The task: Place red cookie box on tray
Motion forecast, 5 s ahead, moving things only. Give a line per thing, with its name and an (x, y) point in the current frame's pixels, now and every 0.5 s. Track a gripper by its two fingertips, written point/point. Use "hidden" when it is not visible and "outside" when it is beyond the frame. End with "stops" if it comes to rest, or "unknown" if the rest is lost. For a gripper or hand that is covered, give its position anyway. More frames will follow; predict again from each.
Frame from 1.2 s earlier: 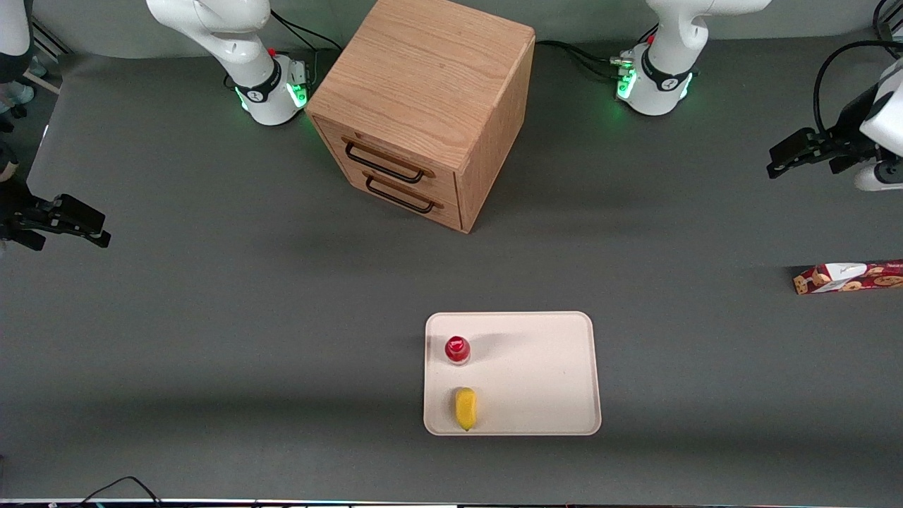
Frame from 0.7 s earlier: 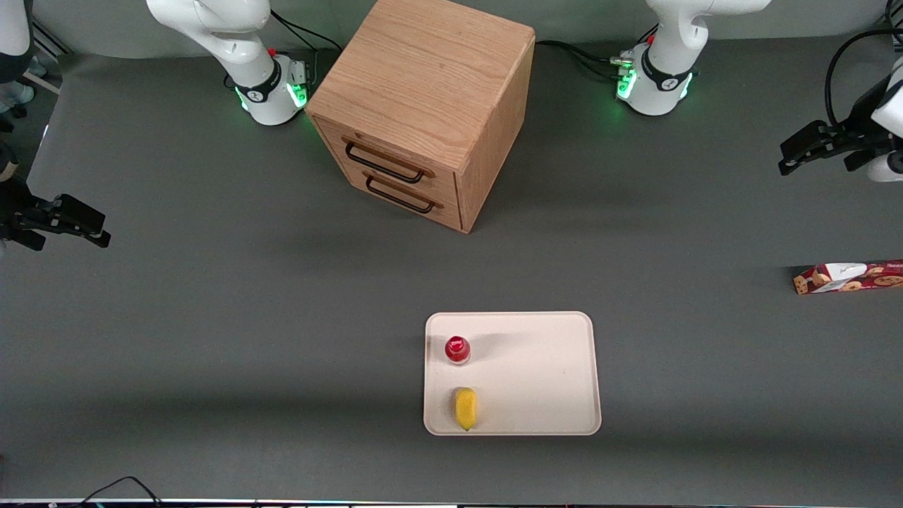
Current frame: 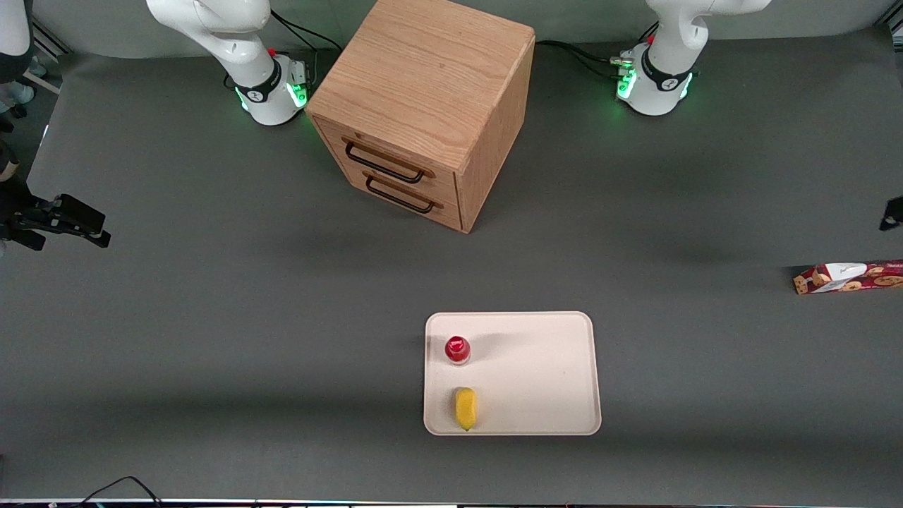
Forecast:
red cookie box: (851, 277) (851, 277) (851, 277) (851, 277) (851, 277) (842, 282) (821, 295) (799, 307) (736, 322) (660, 337) (592, 351)
gripper: (883, 225)/outside outside (894, 262)/outside (872, 255)/(895, 292) (861, 257)/(878, 285) (865, 273)/(866, 275) (868, 289)/(869, 291) (813, 300)/(815, 302) (696, 300)/(698, 300) (616, 325)/(618, 325) (589, 345)/(591, 345)

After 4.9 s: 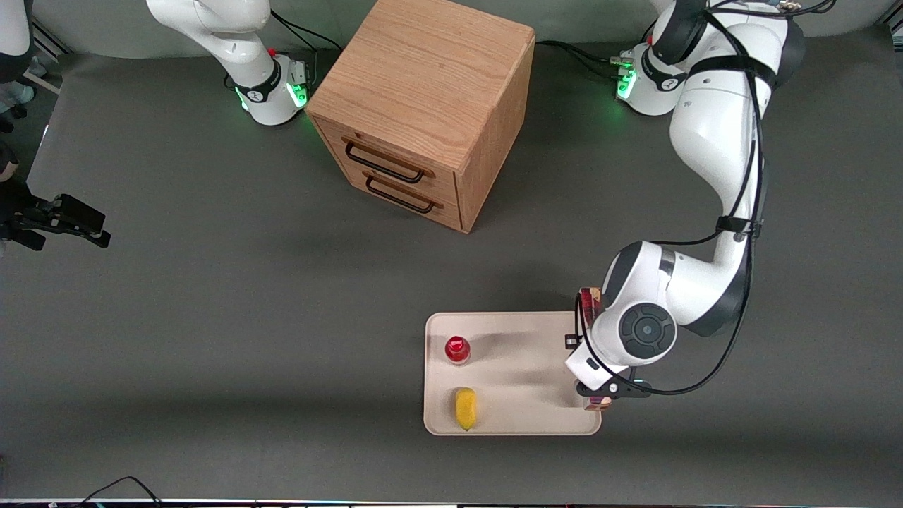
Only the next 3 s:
red cookie box: (593, 350) (586, 357) (579, 363) stops
gripper: (590, 344)/(592, 344) (582, 354)/(583, 354) (569, 357)/(581, 357) (576, 356)/(619, 353) (703, 311)/(763, 310) (814, 201)/(884, 197) (794, 201)/(855, 197)

